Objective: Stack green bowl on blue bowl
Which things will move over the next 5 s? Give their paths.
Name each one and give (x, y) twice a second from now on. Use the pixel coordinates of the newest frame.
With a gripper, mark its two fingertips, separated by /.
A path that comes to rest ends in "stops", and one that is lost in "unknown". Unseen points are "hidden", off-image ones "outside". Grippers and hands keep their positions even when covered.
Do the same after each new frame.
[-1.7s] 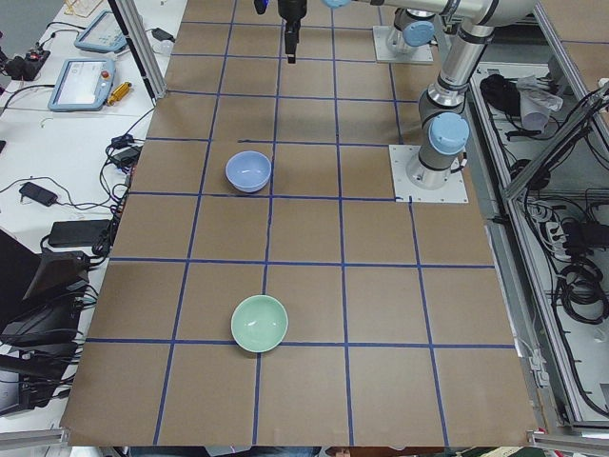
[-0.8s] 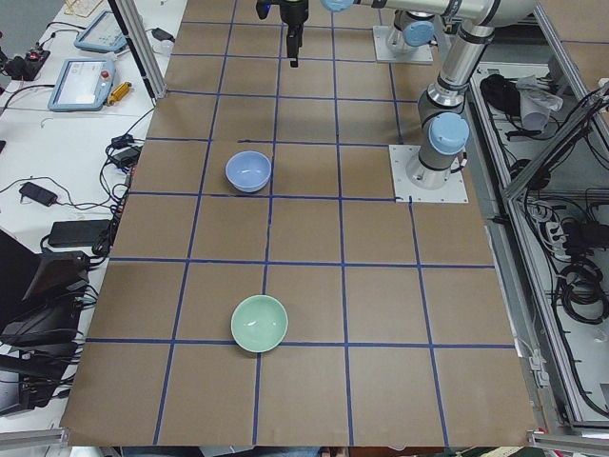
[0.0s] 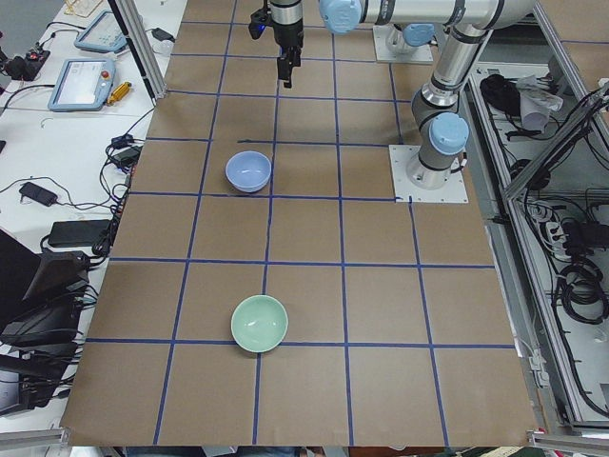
robot's left gripper: (288, 89)/(297, 69) (289, 123)/(301, 102) (291, 164)/(307, 141) (297, 217)/(318, 194) (290, 268)/(318, 251) (278, 298)/(310, 290) (274, 318)/(305, 314) (274, 321)/(305, 319) (276, 323)/(304, 320) (277, 322)/(301, 320) (286, 322)/(291, 321)

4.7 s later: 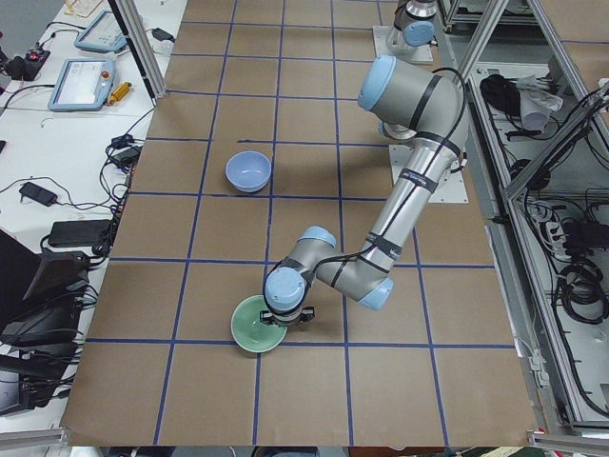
green bowl: (259, 323) (259, 323) (260, 323) (261, 323) (241, 276) (221, 229) (217, 196) (230, 179) (242, 162) (248, 159) (248, 168)
robot's left gripper: (280, 322)/(298, 321) (287, 321)/(289, 321) (286, 321)/(289, 321) (286, 321)/(288, 321) (275, 309)/(277, 309) (249, 251)/(251, 251) (244, 180)/(245, 181) (263, 155)/(264, 155) (272, 156)/(273, 156) (271, 159)/(272, 159) (265, 159)/(276, 160)

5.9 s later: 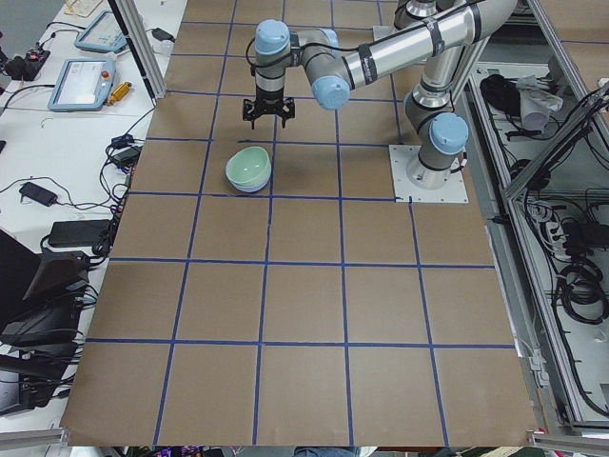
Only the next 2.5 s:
robot's left gripper: (255, 126)/(282, 125) (262, 96)/(285, 85) (274, 80)/(288, 65) (294, 64)/(300, 46) (297, 70)/(301, 51) (294, 71)/(298, 52)

